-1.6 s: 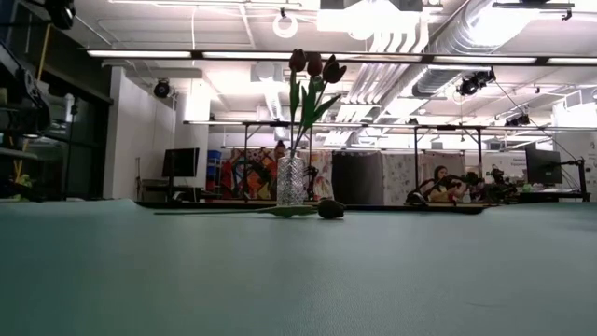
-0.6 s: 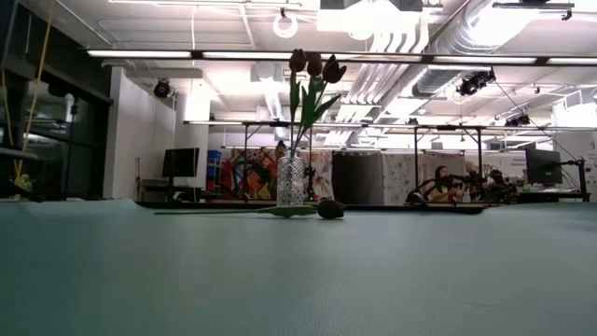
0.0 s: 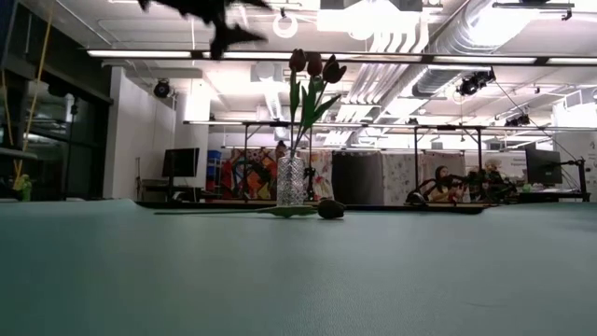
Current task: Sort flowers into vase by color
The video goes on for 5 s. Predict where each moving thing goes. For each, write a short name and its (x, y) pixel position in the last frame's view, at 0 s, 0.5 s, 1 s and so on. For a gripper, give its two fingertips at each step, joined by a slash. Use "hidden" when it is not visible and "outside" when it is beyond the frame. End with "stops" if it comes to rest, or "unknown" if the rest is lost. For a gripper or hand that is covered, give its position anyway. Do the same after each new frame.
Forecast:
dark tulip with long green stem: (261, 211) (261, 211) (261, 211) (257, 211) (248, 211) (245, 211) (245, 211) (240, 201) (233, 189) (233, 49) (190, 6)
robot's left gripper: (267, 34)/(271, 7) (282, 149)/(285, 140) (281, 201)/(282, 204) (279, 206)/(278, 207) (266, 210)/(266, 210) (263, 157)/(263, 157) (248, 162)/(248, 162) (257, 214)/(254, 217) (252, 195)/(252, 195) (258, 11)/(258, 11) outside

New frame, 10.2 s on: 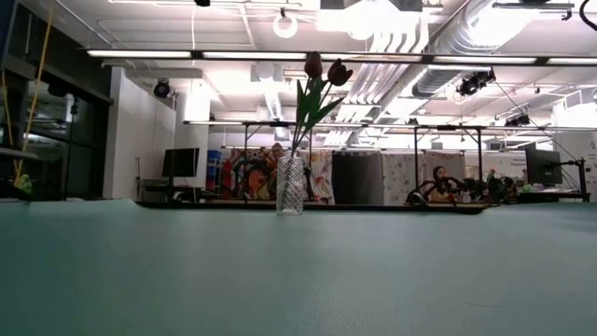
robot's left gripper: outside outside outside outside outside outside outside (219, 5)/(219, 5) (198, 58)/(198, 58) (201, 80)/(201, 80) (195, 76)/(195, 76)
robot's right gripper: outside outside outside outside outside outside outside outside (418, 2)/(418, 2) (456, 1)/(456, 1) (464, 6)/(464, 6)

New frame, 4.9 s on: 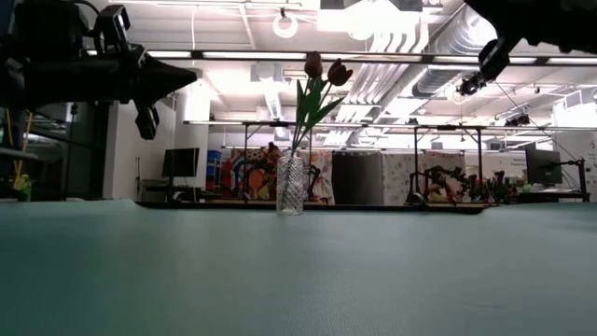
robot's left gripper: (199, 78)/(199, 78) (166, 29)/(166, 29) outside outside outside outside (139, 68)/(139, 68) (140, 73)/(140, 72) stops
robot's right gripper: outside (469, 20)/(469, 20) (474, 38)/(474, 38) (478, 32)/(478, 32) (471, 97)/(471, 97) (477, 121)/(477, 121) (478, 123)/(478, 123) (478, 123)/(478, 123) (508, 92)/(508, 92) (489, 65)/(489, 65) (485, 71)/(485, 72)

